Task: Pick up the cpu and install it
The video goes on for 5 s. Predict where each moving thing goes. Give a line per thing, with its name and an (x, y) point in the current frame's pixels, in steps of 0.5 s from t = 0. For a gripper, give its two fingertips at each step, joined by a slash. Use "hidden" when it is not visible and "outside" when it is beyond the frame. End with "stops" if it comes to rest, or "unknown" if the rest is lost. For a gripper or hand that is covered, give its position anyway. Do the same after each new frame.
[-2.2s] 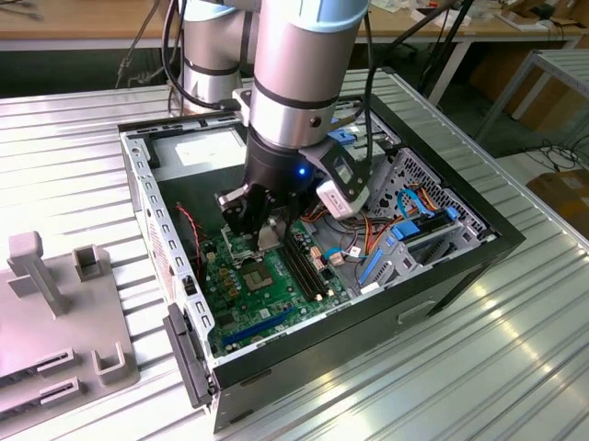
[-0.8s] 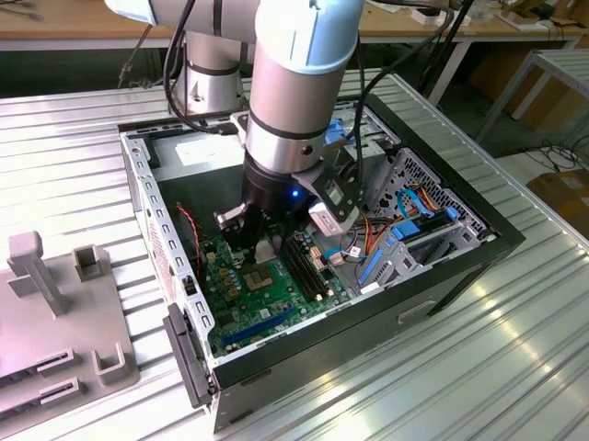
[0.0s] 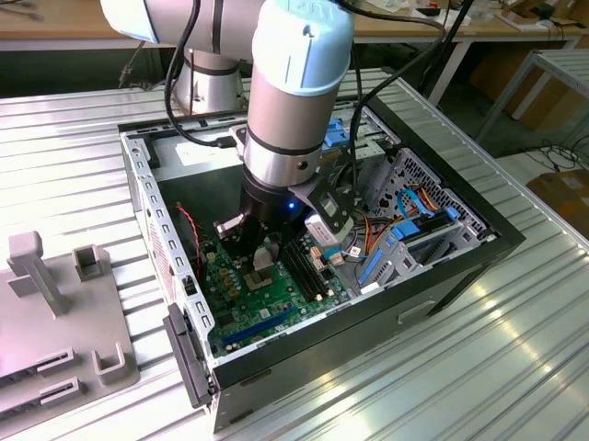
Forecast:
silver square CPU: (262, 258) (262, 261) (261, 263) (261, 265) (260, 267) (260, 268) (260, 268) stops
gripper: (273, 257)/(249, 265) (272, 260)/(248, 268) (271, 261)/(248, 270) (271, 264)/(247, 272) (271, 266)/(247, 274) (271, 267)/(247, 275) (270, 267)/(247, 275) (269, 268)/(246, 276) stops

